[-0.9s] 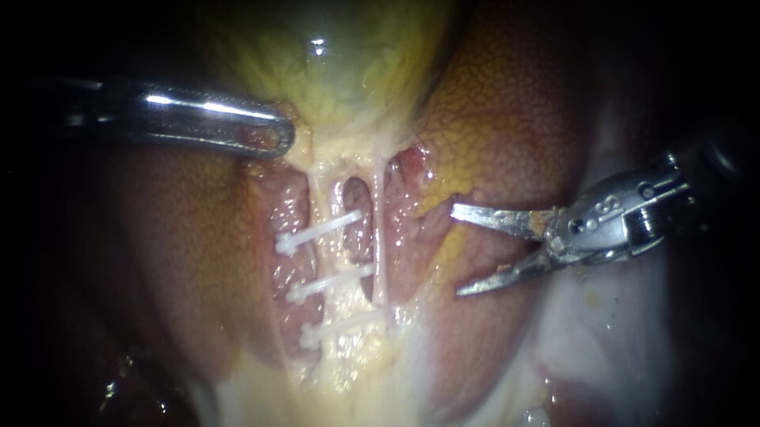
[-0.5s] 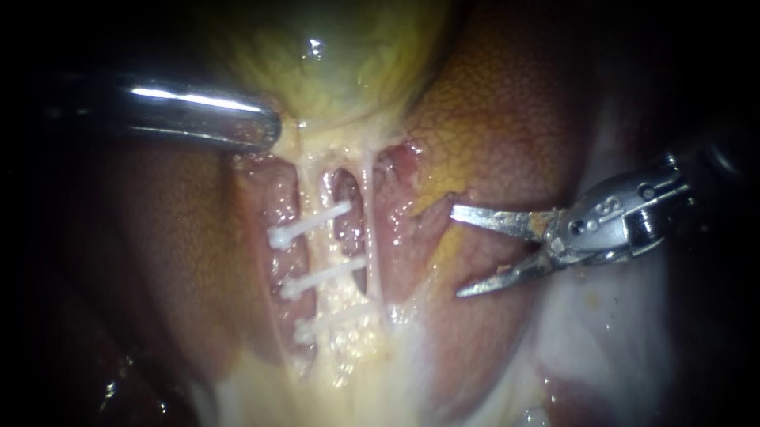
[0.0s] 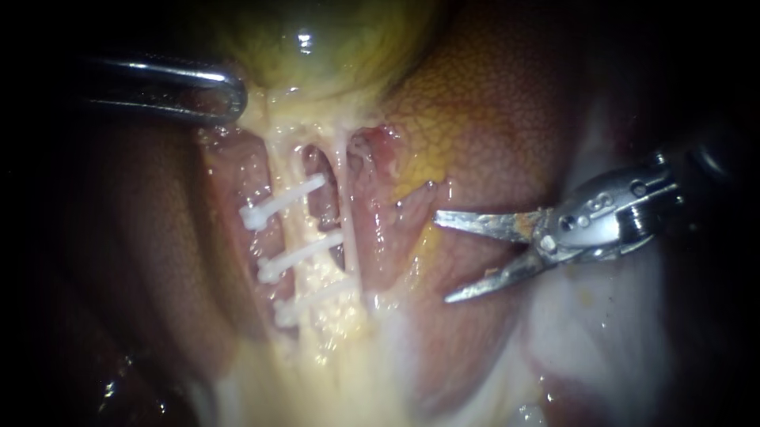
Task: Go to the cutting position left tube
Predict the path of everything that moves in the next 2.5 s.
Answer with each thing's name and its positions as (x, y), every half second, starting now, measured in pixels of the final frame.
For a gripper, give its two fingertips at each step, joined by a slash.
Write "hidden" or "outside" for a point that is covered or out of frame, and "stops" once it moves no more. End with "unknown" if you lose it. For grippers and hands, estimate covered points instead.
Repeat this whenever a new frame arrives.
left gripper: (245, 93)/(242, 106) (247, 95)/(244, 107) (249, 96)/(247, 108) (251, 97)/(249, 109) (254, 100)/(251, 112) (256, 103)/(254, 114)
right gripper: (435, 217)/(445, 300) (376, 205)/(387, 284) (329, 199)/(341, 270) (297, 204)/(312, 268) (262, 215)/(285, 277) (227, 226)/(258, 286)

